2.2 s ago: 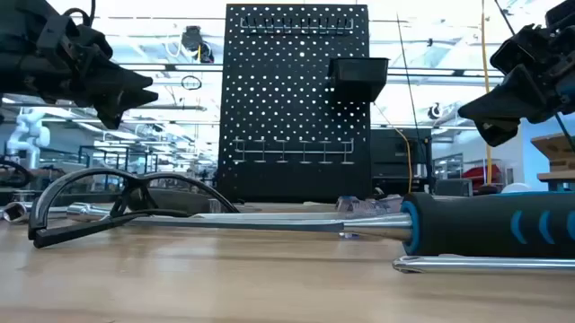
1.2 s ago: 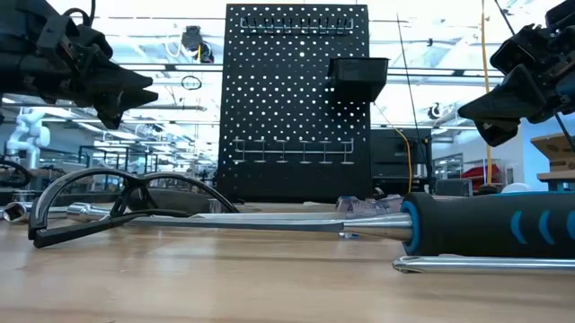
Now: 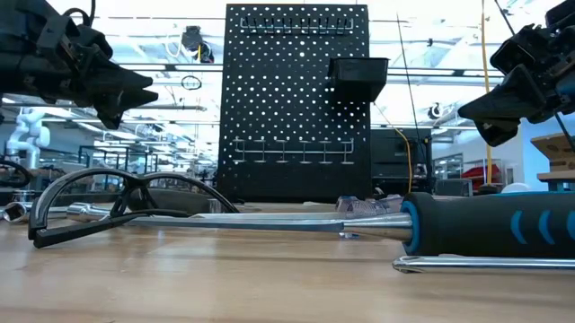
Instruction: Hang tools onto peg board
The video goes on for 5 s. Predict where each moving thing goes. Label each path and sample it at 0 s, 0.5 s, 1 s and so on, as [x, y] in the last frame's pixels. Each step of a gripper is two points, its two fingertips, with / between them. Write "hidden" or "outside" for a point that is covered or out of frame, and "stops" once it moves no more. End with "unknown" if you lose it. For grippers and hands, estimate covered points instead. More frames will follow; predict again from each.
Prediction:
robot's left gripper: [158, 100]/[152, 88] [158, 100]/[152, 88] [158, 100]/[152, 88] [158, 100]/[152, 88] [159, 93]/[155, 80] [159, 55]/[154, 39] [165, 27]/[157, 13] [170, 39]/[161, 29] [153, 54]/[140, 44] [189, 44]/[179, 33] [218, 48]/[214, 39]
robot's right gripper: [459, 114]/[459, 114] [459, 114]/[459, 114] [459, 115]/[459, 115] [453, 111]/[453, 111] [442, 97]/[442, 97] [443, 47]/[438, 57] [459, 13]/[447, 35] [512, 28]/[494, 55] [463, 37]/[444, 60] [432, 51]/[414, 69] [439, 84]/[422, 98]

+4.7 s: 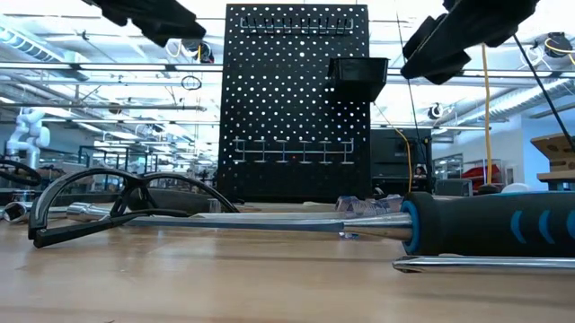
robot's left gripper: [206, 36]/[197, 26] [218, 62]/[215, 55] [219, 72]/[217, 66] [211, 85]/[208, 81] [206, 91]/[204, 88] [204, 100]/[202, 97] [204, 100]/[203, 97] [202, 103]/[202, 95] [202, 146]/[200, 140] [204, 167]/[205, 163] [196, 192]/[198, 192]
robot's right gripper: [420, 61]/[406, 76] [455, 100]/[437, 117] [496, 130]/[507, 149] [463, 106]/[467, 131] [469, 122]/[489, 144] [436, 135]/[452, 144] [395, 147]/[407, 156] [330, 128]/[336, 137] [352, 143]/[346, 141] stops

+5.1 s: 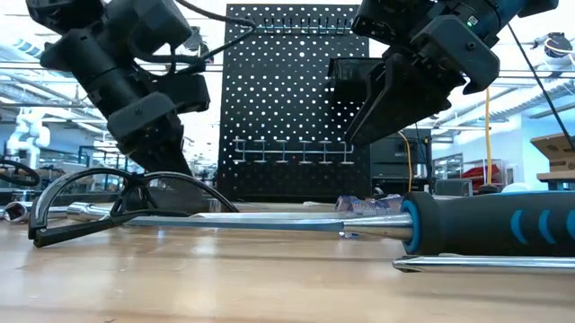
robot's left gripper: [194, 200]/[195, 200] [190, 212]/[187, 218] [192, 211]/[187, 218] [193, 210]/[187, 216] [190, 212]/[183, 216] [194, 185]/[186, 187] [206, 137]/[198, 132] [219, 109]/[211, 102] [232, 91]/[229, 76] [217, 80]/[208, 64] [193, 72]/[184, 62]
robot's right gripper: [352, 143]/[346, 141] [352, 143]/[346, 141] [352, 142]/[346, 141] [352, 143]/[347, 142] [364, 145]/[354, 148] [414, 174]/[404, 179] [390, 149]/[380, 160] [350, 112]/[340, 128] [336, 92]/[326, 110] [298, 42]/[294, 70] [283, 86]/[286, 103]

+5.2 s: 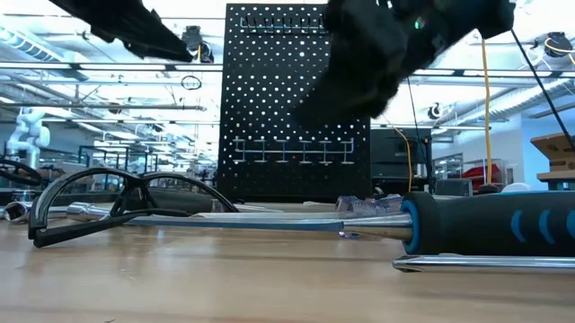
black-handled Phillips screwdriver: [490, 264] [490, 264] [490, 264] [490, 264] [490, 264] [490, 264] [490, 264] [490, 264] [487, 263] [482, 260] [478, 258]
robot's left gripper: [193, 58]/[187, 50] [193, 60]/[188, 54] [192, 59]/[186, 52] [192, 60]/[186, 52] [181, 90]/[175, 85] [175, 103]/[167, 97] [172, 103]/[164, 95] [173, 103]/[164, 95] [177, 96]/[169, 87] [179, 93]/[172, 83] [180, 92]/[172, 83]
robot's right gripper: [300, 122]/[308, 131] [385, 167]/[399, 171] [405, 174]/[422, 177] [410, 178]/[428, 178] [424, 174]/[440, 175] [376, 135]/[387, 149] [444, 61]/[414, 110] outside outside outside outside

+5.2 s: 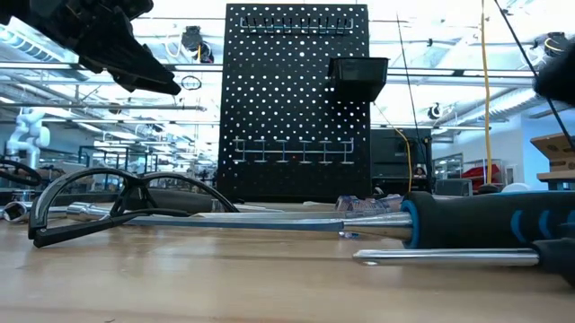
black-handled Phillips screwdriver: [476, 257] [480, 260] [477, 256] [487, 180] hidden hidden hidden hidden hidden hidden hidden
chisel with black and blue handle: [422, 223] [422, 223] [422, 223] [417, 222] [413, 221] [411, 221] stops
robot's left gripper: [180, 91]/[173, 81] [181, 88]/[174, 78] [181, 88]/[172, 77] [185, 80]/[177, 67] outside outside [204, 9]/outside [186, 8]/outside [168, 12]/outside [168, 9]/outside [174, 17]/[173, 15]
robot's right gripper: outside outside outside outside [469, 9]/outside [317, 7]/outside [265, 6]/outside outside [245, 12]/outside [241, 15]/outside [240, 17]/outside

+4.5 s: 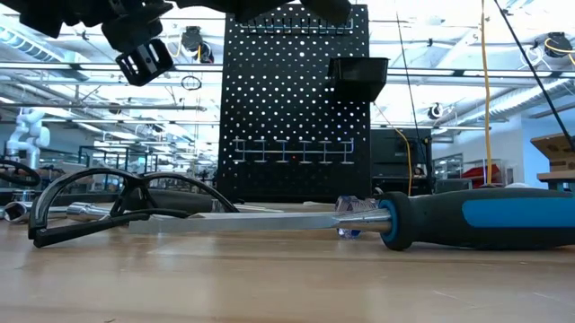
black-handled Phillips screwdriver: hidden hidden hidden hidden hidden [263, 5] [268, 5] [273, 5] [279, 9] [335, 40] [354, 81]
robot's left gripper: [168, 9]/outside [174, 17]/[173, 15] [206, 3]/[206, 1] outside outside outside outside outside outside [237, 26]/[235, 17] [212, 27]/[212, 18]
robot's right gripper: [241, 15]/outside [240, 17]/outside outside outside/[402, 14] outside outside outside outside outside outside [340, 80]/[344, 79]

